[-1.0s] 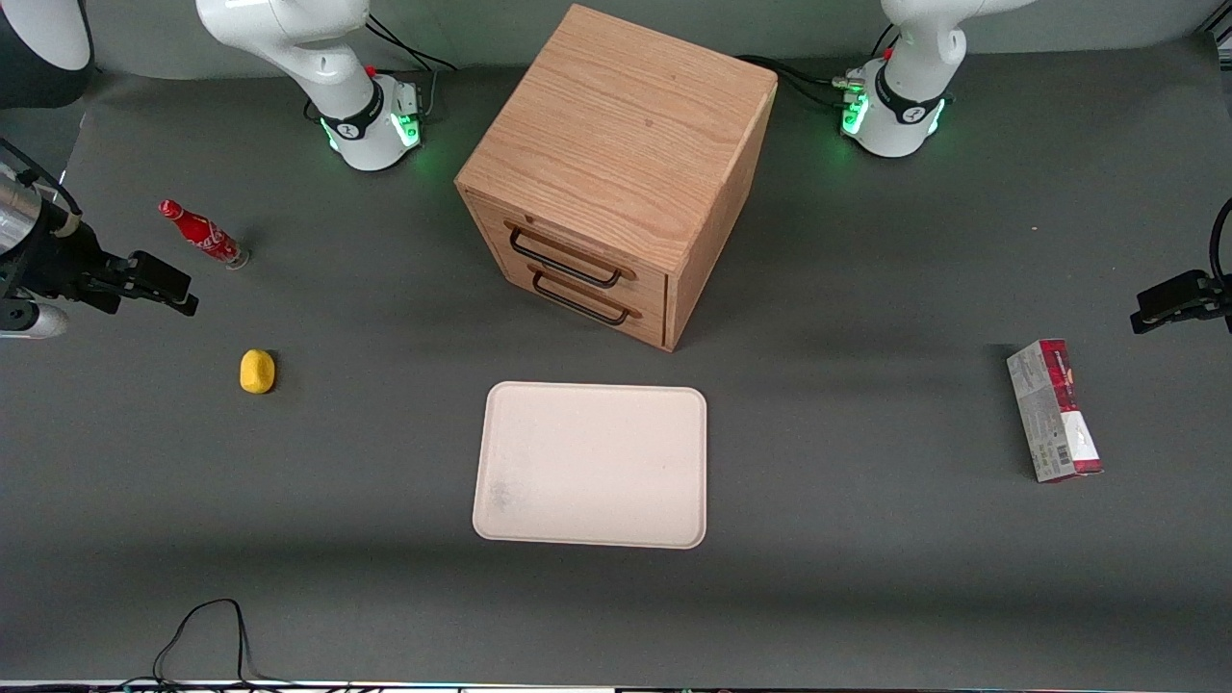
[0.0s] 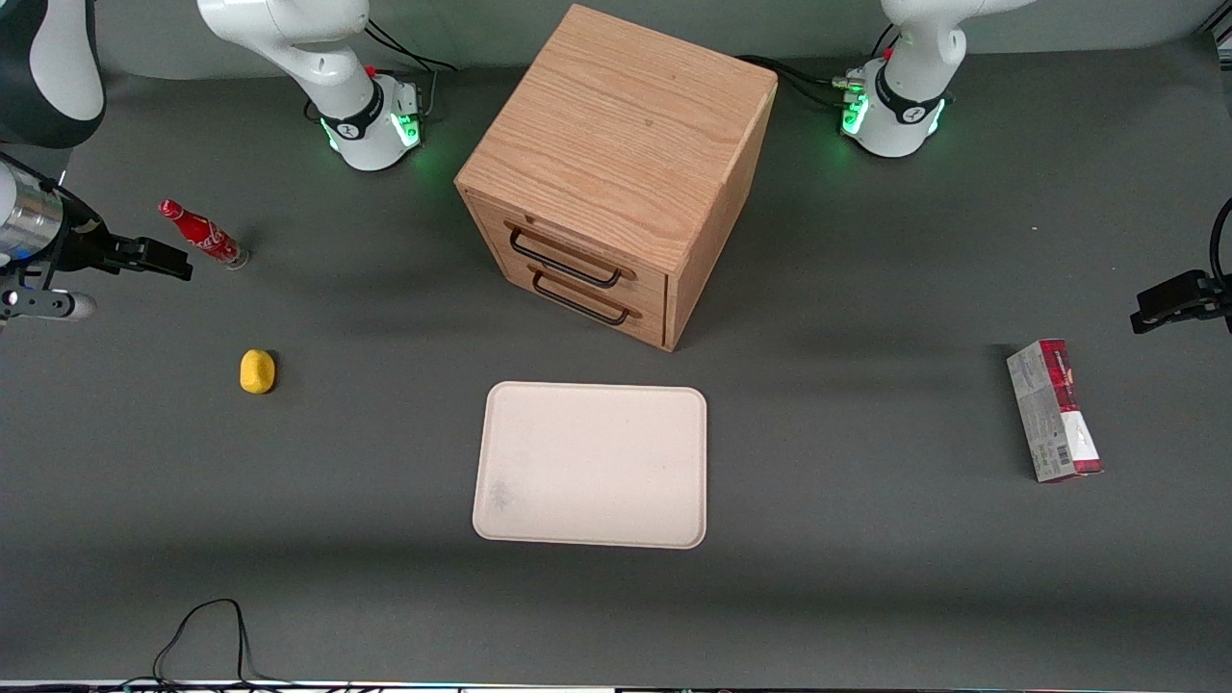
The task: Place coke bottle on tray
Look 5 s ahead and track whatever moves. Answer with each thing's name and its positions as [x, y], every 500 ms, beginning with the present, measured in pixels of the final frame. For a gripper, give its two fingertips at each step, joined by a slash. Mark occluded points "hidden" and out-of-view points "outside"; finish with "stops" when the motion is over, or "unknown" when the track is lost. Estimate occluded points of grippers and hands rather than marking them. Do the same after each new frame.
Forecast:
red coke bottle: [208, 237] [208, 237] [208, 237] [208, 237] [208, 237] [208, 237] [178, 254] [160, 283] [174, 335] [278, 403] [403, 458]
gripper: [122, 266]/[186, 272] [112, 233]/[165, 234] [152, 235]/[198, 233] [155, 223]/[200, 222] [174, 225]/[200, 224] [178, 226]/[194, 225] [148, 233]/[166, 233] [103, 269]/[125, 268] [117, 328]/[141, 329] [227, 392]/[251, 395] [369, 451]/[391, 455]

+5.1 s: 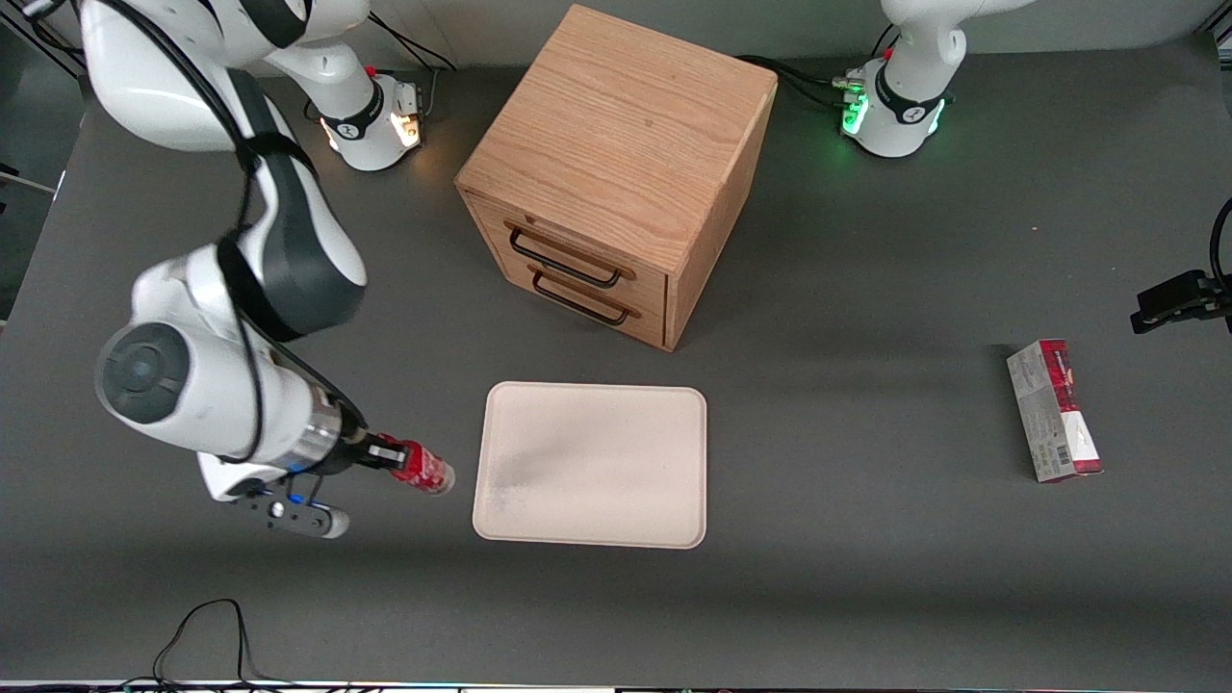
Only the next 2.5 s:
red coke bottle: [418, 464] [454, 484] [490, 504] [499, 512] stops
gripper: [379, 457]/[401, 462] [448, 489]/[468, 494] [467, 499]/[486, 504] [443, 495]/[495, 507] [326, 459]/[392, 463] [168, 341]/[236, 346]

